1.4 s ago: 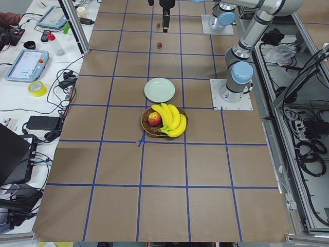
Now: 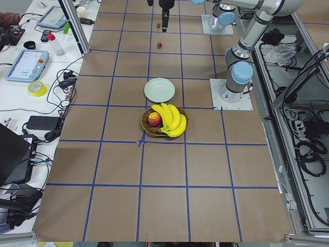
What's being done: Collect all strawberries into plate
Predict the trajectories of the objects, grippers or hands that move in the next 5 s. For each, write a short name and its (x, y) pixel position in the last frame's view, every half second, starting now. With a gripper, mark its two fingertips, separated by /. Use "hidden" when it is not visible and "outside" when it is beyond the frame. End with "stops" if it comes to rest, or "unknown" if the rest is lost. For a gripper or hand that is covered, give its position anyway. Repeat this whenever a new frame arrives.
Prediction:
red strawberry: (159, 45) (159, 45) (159, 45) (159, 45) (159, 45) (159, 45) (160, 53) (161, 60) (161, 62) stops
robot's right gripper: outside outside (153, 20)/(153, 13) (156, 40)/(156, 33) (161, 49)/(161, 43) (161, 49)/(161, 46) (161, 54)/(161, 52) (162, 63)/(162, 62) (158, 57)/(158, 52) (151, 35)/(152, 28) (153, 26)/(153, 19)

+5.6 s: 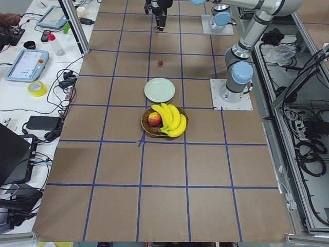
red strawberry: (158, 25) (158, 25) (158, 28) (158, 37) (158, 46) (162, 55) (164, 61) (166, 65) stops
robot's right gripper: (159, 30)/(158, 24) (158, 30)/(158, 26) (158, 28)/(157, 26) (155, 34)/(155, 32) (158, 50)/(159, 48) (160, 58)/(161, 57) (158, 55)/(160, 51) (150, 35)/(153, 29) (156, 23)/(157, 18) (162, 26)/(163, 22) (164, 28)/(164, 25)

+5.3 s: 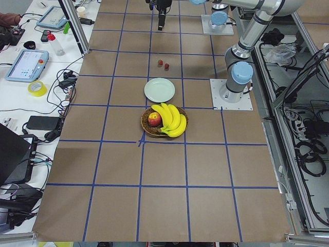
robot's left gripper: (160, 31)/(160, 20) (160, 31)/(160, 20) (160, 31)/(161, 20) (160, 31)/(160, 20) (160, 31)/(160, 20) (160, 31)/(160, 20) (160, 31)/(161, 20) (160, 30)/(161, 19) (160, 34)/(161, 22) (155, 52)/(155, 41) (156, 60)/(156, 51)
robot's right gripper: (163, 27)/(164, 25) (159, 35)/(160, 32) (157, 51)/(158, 50) (157, 59)/(158, 57) (156, 58)/(158, 53) (151, 44)/(153, 38) (151, 23)/(153, 16) (151, 16)/(153, 9) (151, 6)/outside outside outside

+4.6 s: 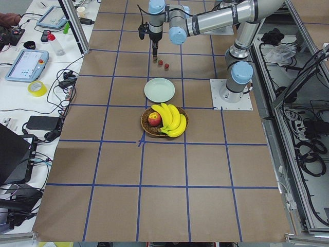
red strawberry: (167, 66) (167, 66) (167, 66) (167, 66) (167, 66) (166, 64) (163, 63) (156, 77) (155, 87) (153, 91) (149, 93)
robot's left gripper: (155, 55)/(155, 44) (157, 61)/(156, 52) (163, 66)/(163, 58) (166, 71)/(165, 63) (166, 71)/(165, 64) (167, 68)/(167, 65) (164, 64)/(164, 61) (156, 76)/(156, 73) (155, 89)/(155, 85) (155, 89)/(155, 81) (153, 67)/(157, 57)

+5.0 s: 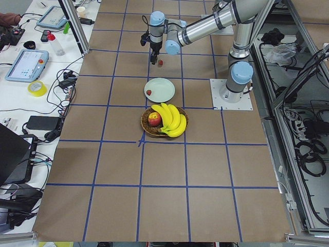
red strawberry: (160, 63) (160, 63) (160, 63) (160, 63) (160, 63) (156, 66) (153, 69) (153, 80) (153, 90) (153, 96) (153, 97)
robot's left gripper: (153, 66)/(157, 57) (154, 63)/(158, 54) (159, 66)/(164, 58) (158, 65)/(163, 58) (163, 66)/(165, 63) (161, 66)/(162, 63) (154, 70)/(155, 67) (151, 87)/(152, 84) (156, 93)/(156, 88) (149, 78)/(149, 68) (151, 59)/(149, 49)

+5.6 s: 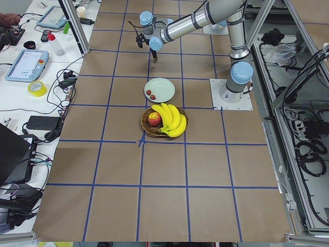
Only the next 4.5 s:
red strawberry: (155, 58) (156, 59) (156, 60) (154, 62) (152, 64) (149, 66) (146, 80) (152, 84) (159, 87) (166, 90)
robot's left gripper: (155, 58)/(152, 49) (157, 64)/(154, 56) (158, 64)/(155, 57) (157, 63)/(156, 59) (156, 62)/(156, 58) (150, 68)/(150, 64) (147, 81)/(147, 77) (153, 91)/(153, 86) (152, 93)/(153, 86) (149, 82)/(149, 71)

